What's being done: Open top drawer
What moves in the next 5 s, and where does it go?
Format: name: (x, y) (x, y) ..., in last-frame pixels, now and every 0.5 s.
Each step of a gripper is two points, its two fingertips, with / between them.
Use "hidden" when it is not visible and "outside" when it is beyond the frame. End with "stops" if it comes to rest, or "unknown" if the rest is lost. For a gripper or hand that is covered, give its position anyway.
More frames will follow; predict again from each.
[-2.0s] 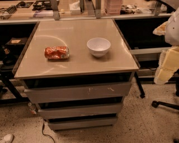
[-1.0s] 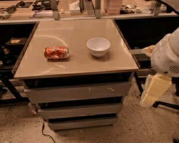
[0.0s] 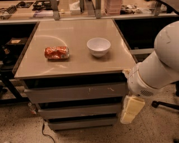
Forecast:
grey top drawer: (77, 81) (77, 81) (77, 81) (77, 81) (77, 81) (77, 81) (77, 81) (77, 81) (77, 82) (78, 83) (78, 85)
robot gripper with yellow fingers: (124, 122)/(123, 72) (115, 124)/(116, 78) (105, 126)/(110, 85) (102, 123)/(109, 83) (100, 115)/(109, 80) (100, 112)/(108, 80) (99, 109)/(107, 78) (97, 109)/(105, 79) (96, 112)/(105, 80) (97, 114)/(105, 82) (98, 118)/(106, 85)

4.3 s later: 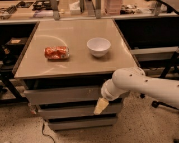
grey top drawer: (77, 82) (78, 84) (78, 86) (78, 89) (78, 94) (78, 94) (78, 94) (78, 94) (79, 97) (79, 100) (79, 104)
robot gripper with yellow fingers: (96, 113)/(105, 81) (97, 117)/(106, 84) (99, 121)/(107, 86) (101, 126)/(109, 91) (107, 134)/(115, 96) (106, 133)/(113, 95) (103, 130)/(109, 94) (101, 135)/(107, 97) (103, 142)/(108, 102) (108, 142)/(112, 108) (116, 142)/(119, 115)

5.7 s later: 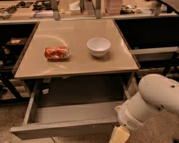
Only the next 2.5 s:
robot gripper with yellow fingers: (111, 142)/(116, 109) (106, 140)/(111, 101) (105, 142)/(110, 102) (106, 142)/(111, 108) (106, 142)/(111, 112) (108, 142)/(113, 115)

